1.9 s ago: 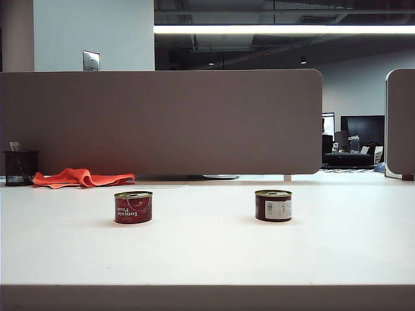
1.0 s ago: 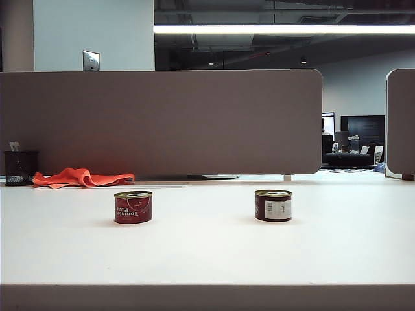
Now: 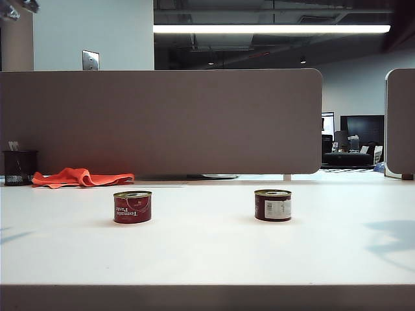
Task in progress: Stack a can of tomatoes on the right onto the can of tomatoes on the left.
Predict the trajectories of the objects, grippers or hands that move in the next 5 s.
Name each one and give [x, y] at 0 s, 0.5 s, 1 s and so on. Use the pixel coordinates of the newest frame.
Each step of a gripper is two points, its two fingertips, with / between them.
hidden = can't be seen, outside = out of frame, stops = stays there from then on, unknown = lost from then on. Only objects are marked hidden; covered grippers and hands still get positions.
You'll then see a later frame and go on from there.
tomato paste can with white barcode label: [273, 205] [273, 205] [273, 205] [274, 205] [275, 205] [243, 162] [194, 131] [140, 159] [133, 172] [132, 180] [133, 182]
robot's right gripper: [390, 53]/[390, 53] [287, 122]/[327, 126] [252, 171]/[293, 170] [261, 200]/[303, 195] [267, 199]/[297, 196] [251, 158]/[280, 157] [173, 117]/[203, 119] [127, 153]/[161, 153] [122, 171]/[157, 169] [117, 167]/[155, 164] [121, 150]/[169, 147]

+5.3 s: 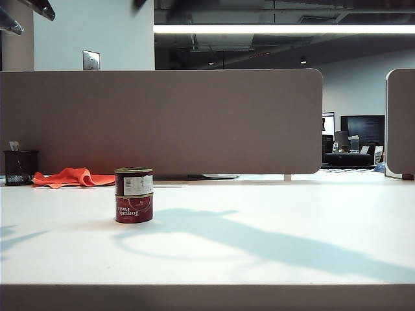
robot's right gripper: [146, 1]/[173, 10] outside outside outside outside outside outside outside outside outside outside

